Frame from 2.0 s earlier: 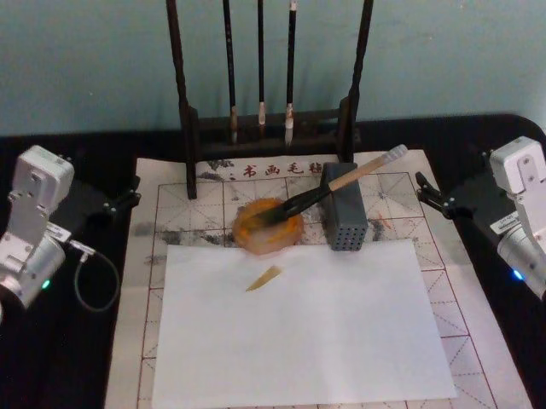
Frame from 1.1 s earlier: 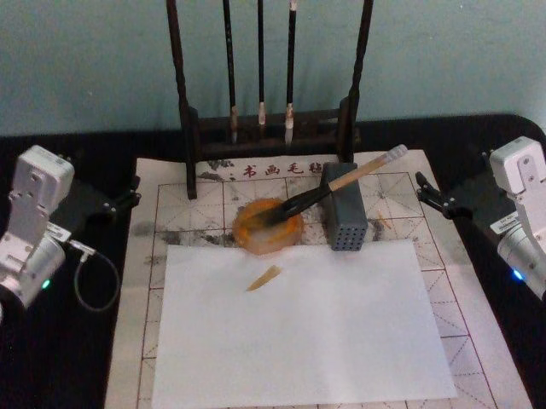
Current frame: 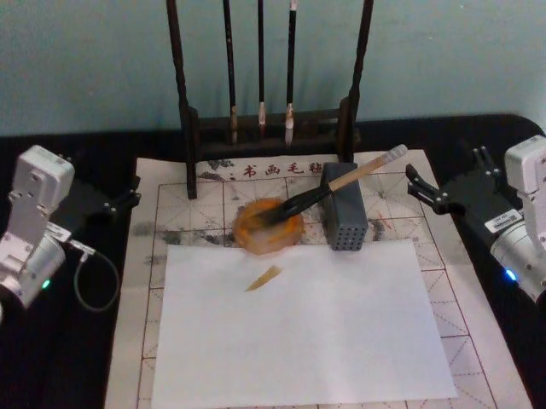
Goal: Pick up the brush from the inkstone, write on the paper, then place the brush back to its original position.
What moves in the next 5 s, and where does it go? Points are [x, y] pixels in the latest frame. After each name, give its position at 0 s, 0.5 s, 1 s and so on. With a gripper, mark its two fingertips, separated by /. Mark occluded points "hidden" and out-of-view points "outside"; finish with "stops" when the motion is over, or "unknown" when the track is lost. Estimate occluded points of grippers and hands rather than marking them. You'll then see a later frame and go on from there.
robot's right gripper: [410, 166]/[460, 141] [402, 167]/[446, 156] [385, 163]/[418, 162] [372, 152]/[398, 157] [375, 147]/[394, 158] [373, 149]/[391, 160] [373, 149]/[392, 160] [373, 147]/[389, 161] [376, 141]/[388, 162] [367, 147]/[381, 168] [367, 144]/[382, 165]

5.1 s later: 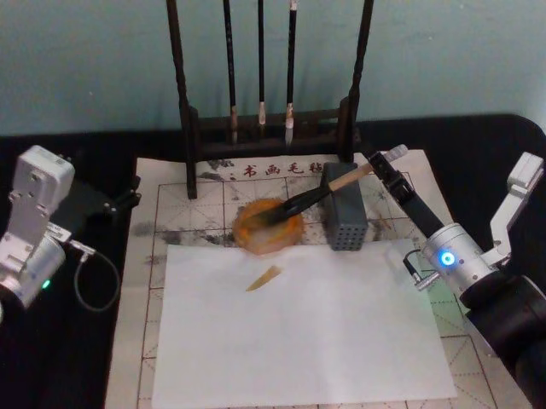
large calligraphy brush with wooden handle: [322, 191] [322, 191] [322, 191] [322, 191] [323, 191] [323, 191] [326, 186] [330, 179] [334, 184] [338, 200] [344, 218]
robot's right gripper: [367, 144]/[382, 166] [367, 144]/[382, 165] [367, 144]/[382, 165] [370, 147]/[379, 161] [374, 154]/[377, 158] [374, 154]/[377, 158] [376, 150]/[379, 155] [383, 138]/[385, 142] [384, 139]/[386, 143] [389, 150]/[391, 153] [391, 164]/[393, 166]

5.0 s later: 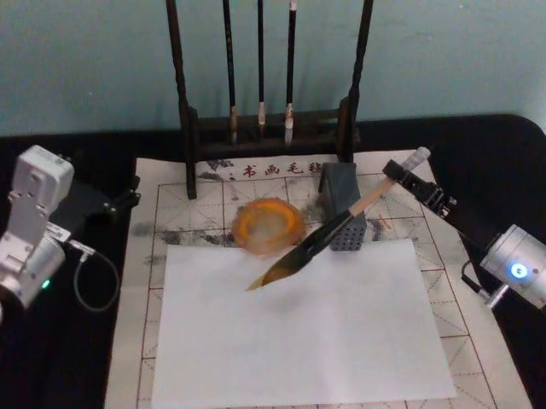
large calligraphy brush with wooden handle: [344, 218] [340, 225] [330, 224] [323, 225] [317, 226] [319, 227] [327, 230] [337, 227] [345, 215] [345, 194] [339, 179]
robot's right gripper: [391, 164]/[393, 166] [379, 168]/[382, 169] [367, 166]/[370, 167] [355, 164]/[359, 164] [349, 168]/[353, 168] [352, 169]/[355, 169] [361, 171]/[364, 171] [376, 168]/[380, 168] [385, 157]/[388, 158] [391, 140]/[394, 142] [383, 129]/[387, 131]

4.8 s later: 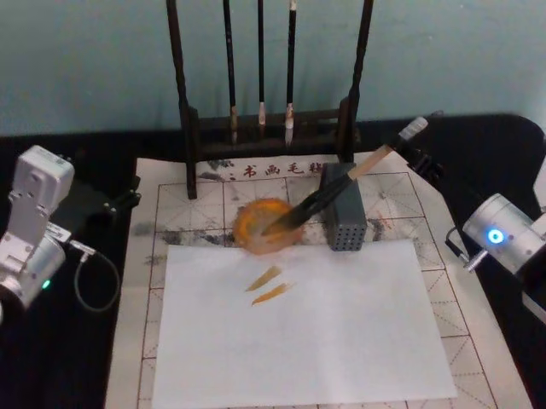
large calligraphy brush with wooden handle: [343, 181] [332, 175] [324, 175] [322, 182] [321, 186] [322, 189] [323, 193] stops
robot's right gripper: [389, 131]/[393, 134] [374, 128]/[378, 130] [366, 128]/[370, 131] [365, 135]/[369, 139] [365, 141]/[369, 144] [366, 146]/[370, 149] [370, 152]/[374, 155] [370, 157]/[374, 160] [370, 156]/[374, 160] [366, 153]/[375, 161] [362, 149]/[379, 165]

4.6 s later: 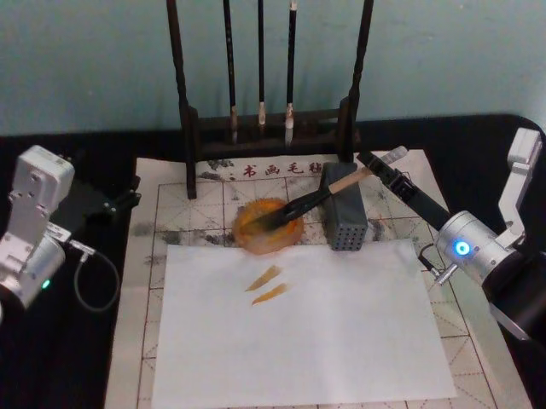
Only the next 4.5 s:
robot's right gripper: [365, 152]/[376, 162] [362, 148]/[380, 166] [364, 147]/[383, 165] [376, 174]/[402, 182] [402, 185]/[440, 179] [411, 176]/[456, 168] stops

